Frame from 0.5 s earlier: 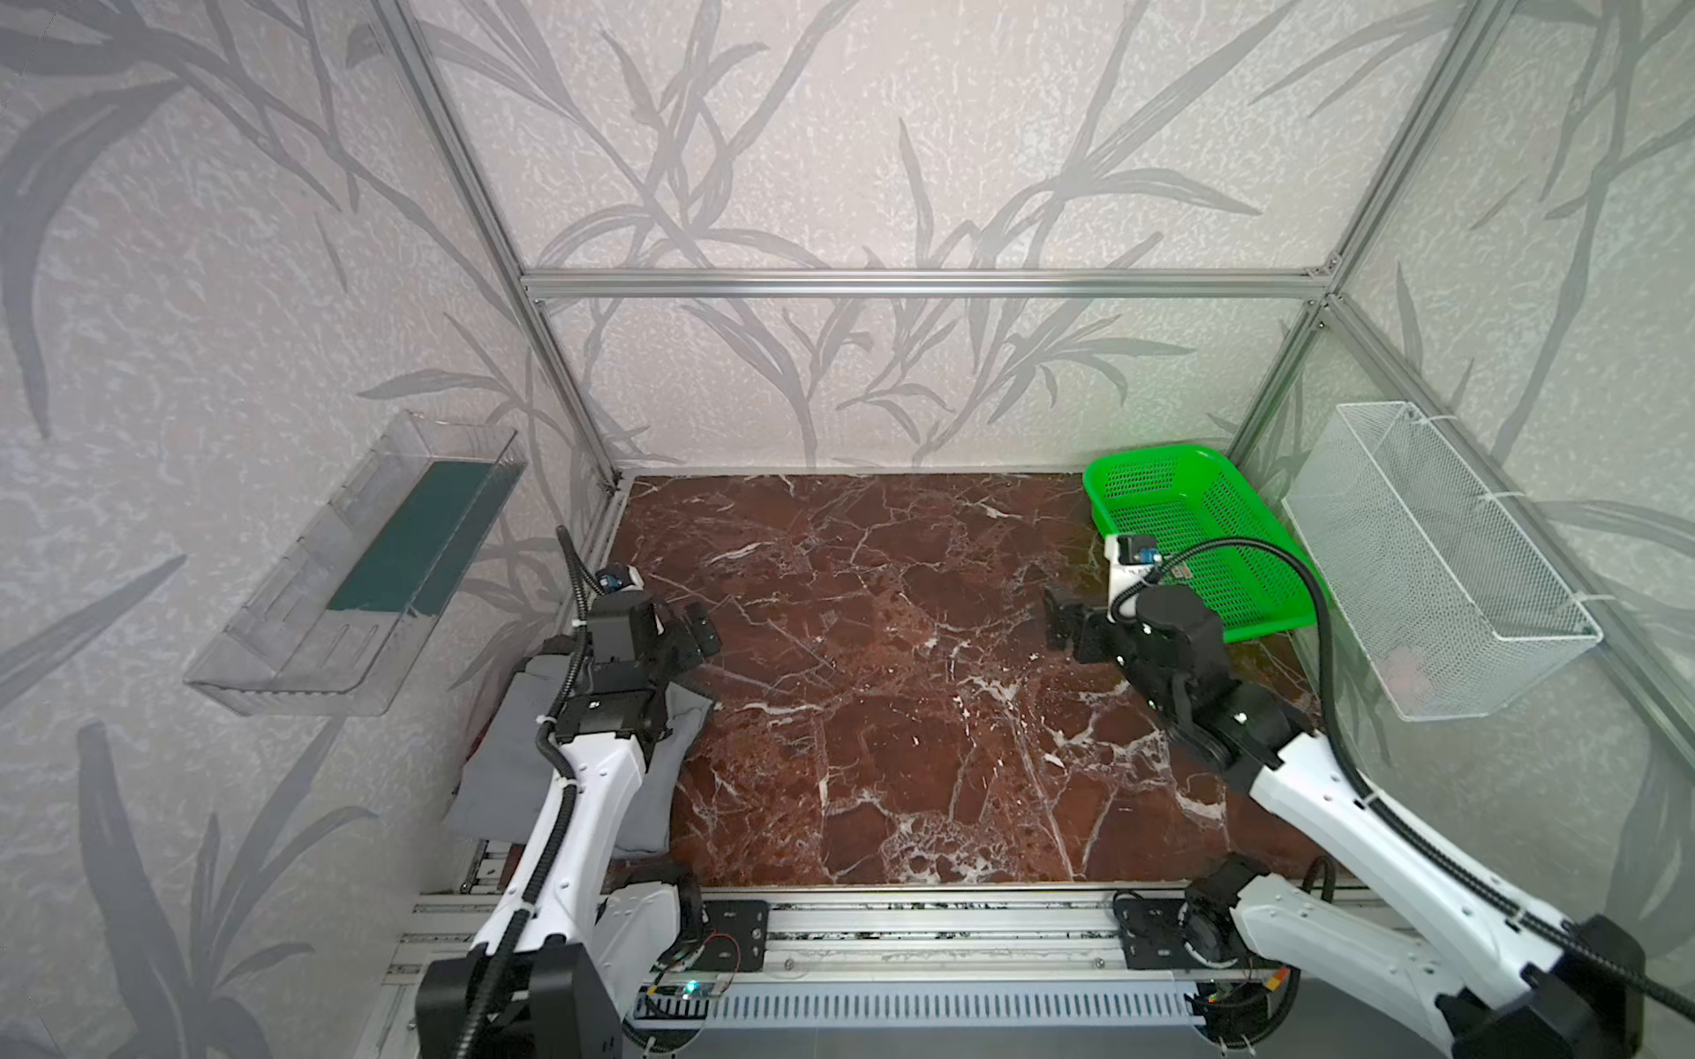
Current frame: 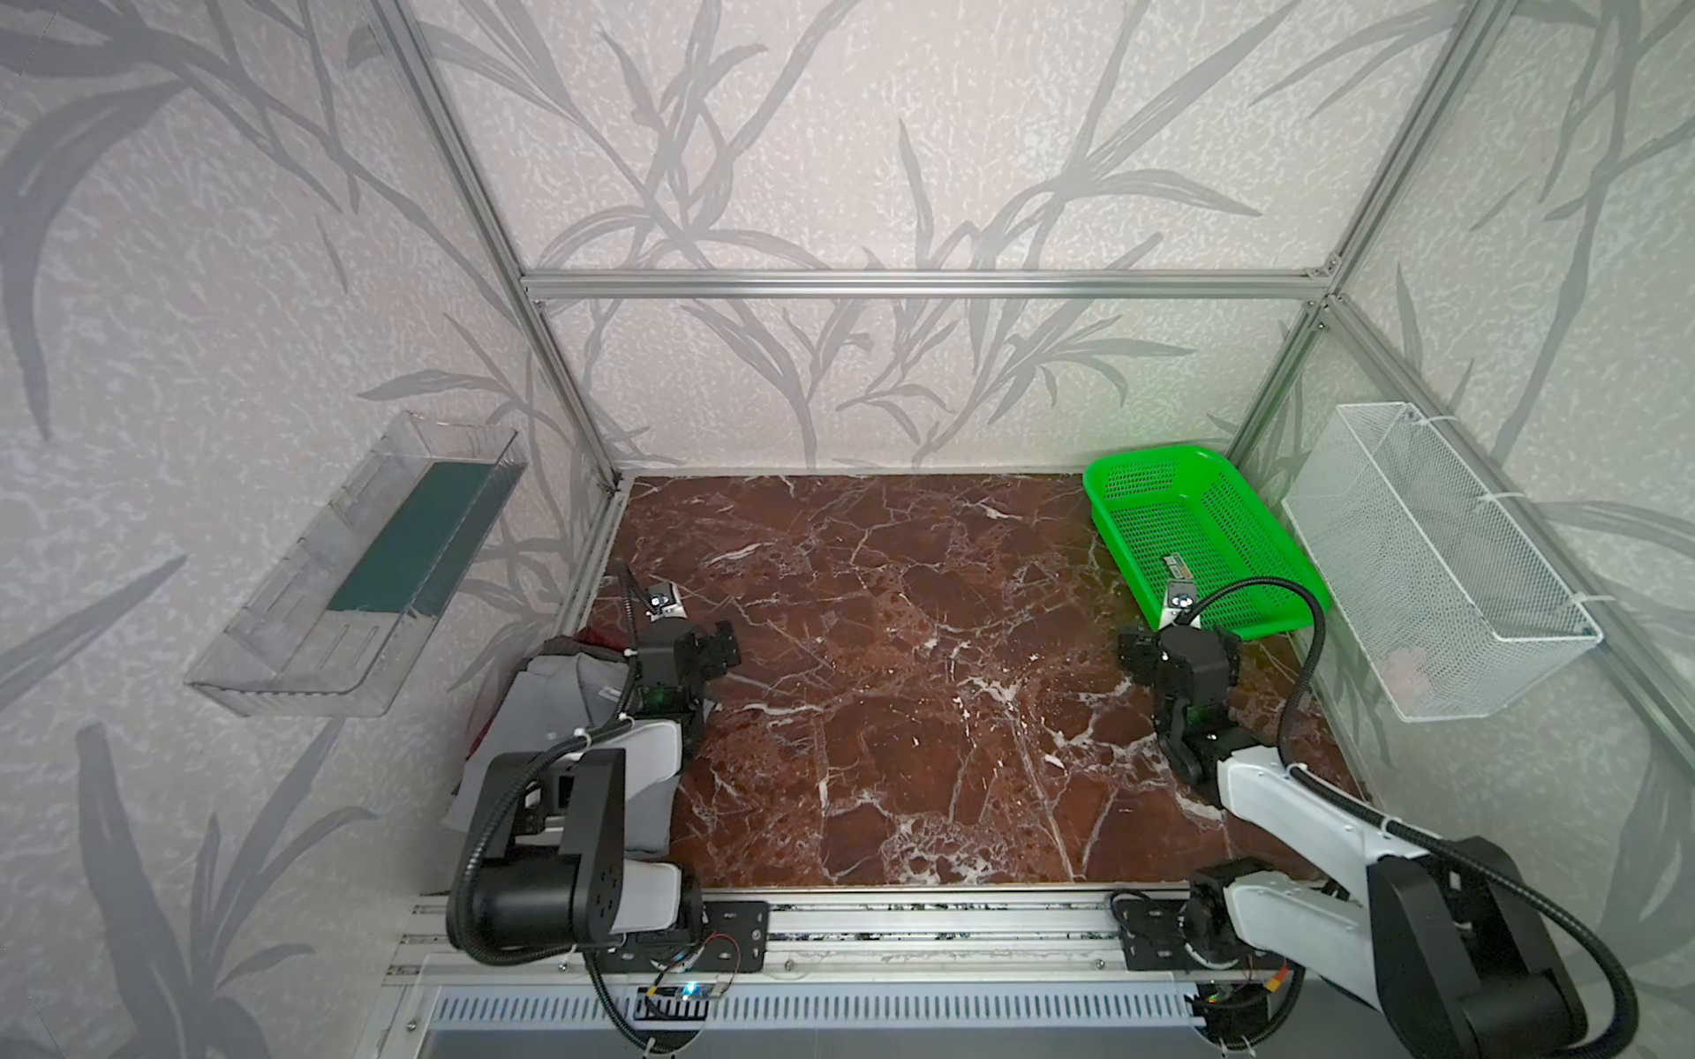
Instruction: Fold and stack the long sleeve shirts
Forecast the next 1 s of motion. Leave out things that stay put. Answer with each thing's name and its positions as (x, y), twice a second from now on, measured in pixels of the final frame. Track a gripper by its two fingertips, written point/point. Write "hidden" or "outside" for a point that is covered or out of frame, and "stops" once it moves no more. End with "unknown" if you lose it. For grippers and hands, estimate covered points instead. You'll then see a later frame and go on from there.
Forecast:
robot's right gripper: (1139, 619)/(1211, 625) (1104, 598)/(1169, 597) (1100, 599)/(1164, 596)

